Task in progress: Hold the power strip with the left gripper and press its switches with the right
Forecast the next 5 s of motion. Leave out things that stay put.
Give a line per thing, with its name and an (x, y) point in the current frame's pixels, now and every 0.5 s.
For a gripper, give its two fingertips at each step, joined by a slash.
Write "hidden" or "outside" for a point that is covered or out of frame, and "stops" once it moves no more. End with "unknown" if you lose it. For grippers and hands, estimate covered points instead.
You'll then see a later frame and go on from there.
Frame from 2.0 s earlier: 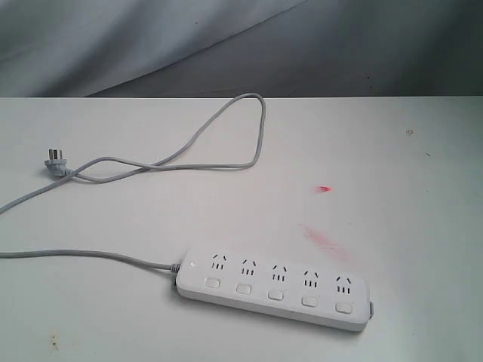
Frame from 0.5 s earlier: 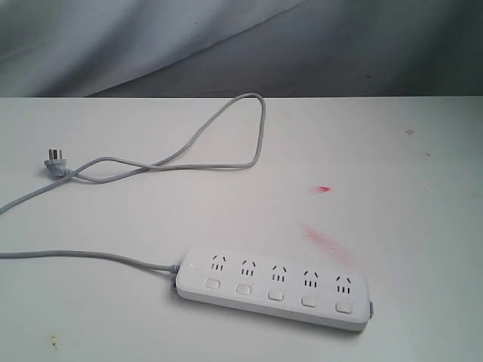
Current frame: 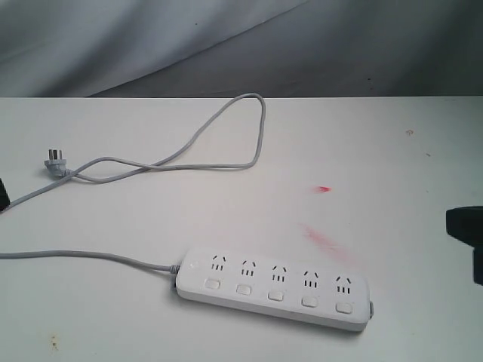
robot's left gripper: (13, 215)/(13, 215) (127, 275)/(127, 275) (205, 279)/(205, 279) (218, 283)/(218, 283) (226, 297)/(226, 297) (229, 288)/(229, 288) (235, 284)/(235, 284) stops
robot's right gripper: (453, 223)/(453, 223) (406, 258)/(406, 258) (369, 248)/(369, 248) (341, 277)/(341, 277) (329, 272)/(329, 272) (327, 277)/(327, 277) (339, 294)/(339, 294) (342, 296)/(342, 296) (343, 304)/(343, 304) (342, 310)/(342, 310) (335, 311)/(335, 311)

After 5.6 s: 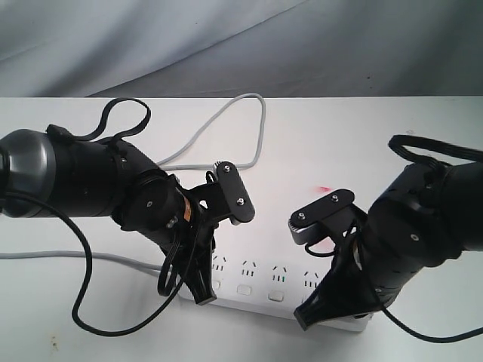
robot's right gripper: (347, 314)/(347, 314) (331, 288)/(331, 288) (302, 289)/(302, 289) (301, 299)/(301, 299) (306, 306)/(306, 306) (315, 307)/(315, 307) (317, 311)/(317, 311) (318, 312)/(318, 312) (318, 309)/(319, 309) (340, 284)/(340, 284) (320, 300)/(320, 300)

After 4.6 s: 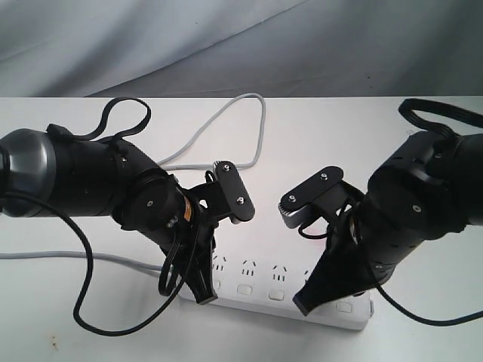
robot's right gripper: (335, 282)/(335, 282) (315, 307)/(315, 307) (306, 303)/(306, 303) (307, 312)/(307, 312) (317, 311)/(317, 311) (322, 314)/(322, 313) (323, 313)/(323, 313) (325, 307)/(325, 307) (341, 310)/(341, 310) (283, 296)/(283, 296) (293, 260)/(293, 260)

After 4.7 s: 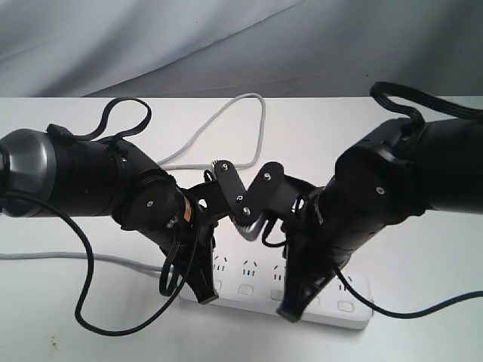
robot's right gripper: (291, 268)/(291, 268) (276, 270)/(276, 270) (271, 291)/(271, 291) (276, 282)/(276, 282) (280, 282)/(280, 282) (274, 289)/(274, 289) (282, 296)/(282, 296) (274, 301)/(274, 301) (281, 299)/(281, 299) (283, 255)/(283, 255) (330, 263)/(330, 263)

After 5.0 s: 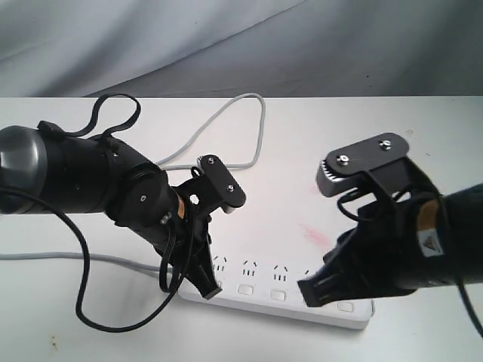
robot's left gripper: (231, 280)/(231, 280) (221, 156)/(221, 156) (41, 214)/(41, 214) outside outside outside outside outside outside outside outside
robot's right gripper: (330, 263)/(330, 263) (445, 255)/(445, 255) outside outside outside stops

